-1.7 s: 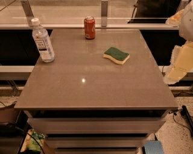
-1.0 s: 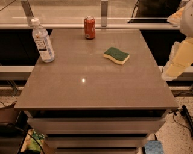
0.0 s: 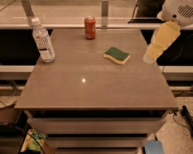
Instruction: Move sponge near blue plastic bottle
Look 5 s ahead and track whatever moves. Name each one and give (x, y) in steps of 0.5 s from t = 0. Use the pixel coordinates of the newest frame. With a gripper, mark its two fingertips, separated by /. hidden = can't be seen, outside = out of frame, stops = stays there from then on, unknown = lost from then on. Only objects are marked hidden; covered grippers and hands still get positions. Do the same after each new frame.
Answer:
robot gripper with yellow fingers: (147, 60)/(158, 16) (138, 55)/(152, 17) (130, 51)/(146, 19) (127, 51)/(142, 22) (123, 51)/(138, 26) (120, 53)/(134, 30) (117, 55)/(131, 33) (115, 58)/(129, 37) (112, 61)/(127, 41) (110, 64)/(126, 43) (108, 66)/(125, 46)

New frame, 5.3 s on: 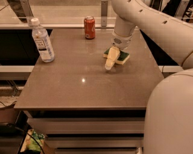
green and yellow sponge: (117, 56) (116, 57) (114, 57) (114, 58) (113, 57) (110, 56) (106, 54) (98, 53) (92, 54) (85, 55) (79, 55)
robot gripper with yellow fingers: (108, 68)/(124, 48) (109, 67)/(122, 50) (110, 65)/(119, 52) (111, 64)/(118, 53) (110, 64)/(117, 53) (108, 62)/(114, 51) (103, 60)/(110, 49) (95, 59)/(103, 48) (89, 60)/(96, 49) (83, 61)/(90, 50) (76, 62)/(83, 51)

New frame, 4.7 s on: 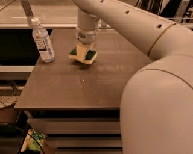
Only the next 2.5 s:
green and yellow sponge: (83, 55) (77, 56) (73, 57) (72, 58) stops
robot gripper with yellow fingers: (81, 61)/(87, 50) (74, 62)/(81, 51) (71, 63)/(77, 52) (70, 64)/(76, 53) stops

